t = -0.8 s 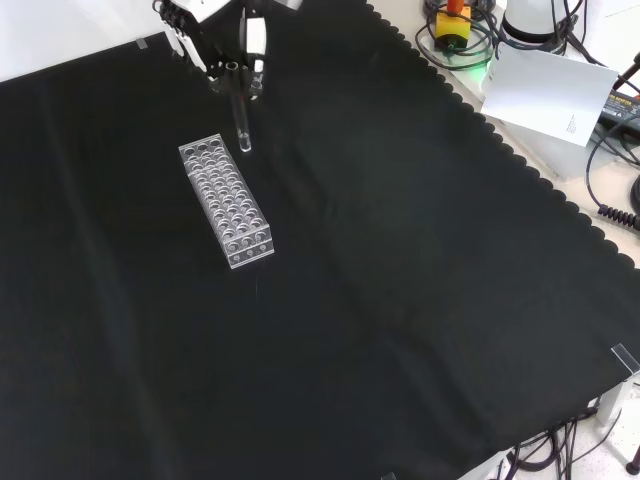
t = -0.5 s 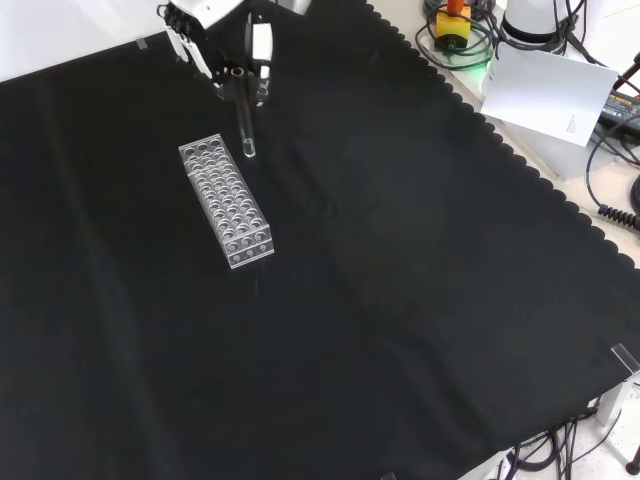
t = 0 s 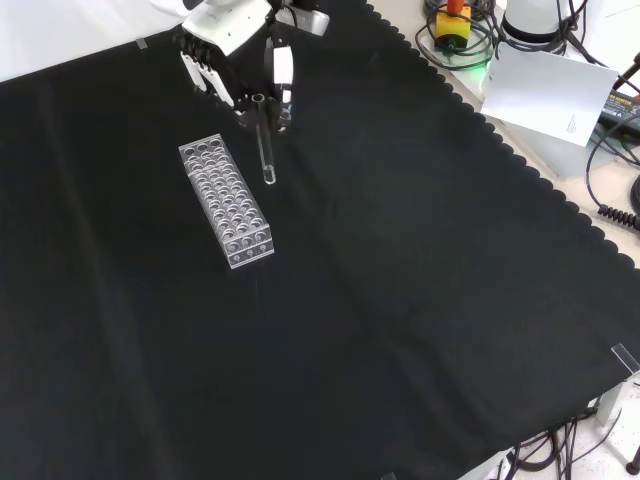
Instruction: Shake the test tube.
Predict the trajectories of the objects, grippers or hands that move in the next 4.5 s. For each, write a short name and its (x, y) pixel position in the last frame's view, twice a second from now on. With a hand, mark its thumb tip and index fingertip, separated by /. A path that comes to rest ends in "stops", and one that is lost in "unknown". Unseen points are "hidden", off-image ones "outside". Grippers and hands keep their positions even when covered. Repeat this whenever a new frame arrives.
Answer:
clear glass test tube: (264, 140) (250, 126) (226, 94) (205, 62) (220, 96) (244, 139) (235, 134) (213, 94) (194, 60) (197, 68)
five-fingered robot hand: (281, 129)/(248, 122) (266, 116)/(234, 109) (239, 85)/(209, 76) (215, 56)/(187, 45) (232, 88)/(201, 79) (260, 128)/(226, 120) (251, 124)/(218, 115) (224, 86)/(194, 76) (202, 54)/(174, 41) (204, 61)/(176, 48)

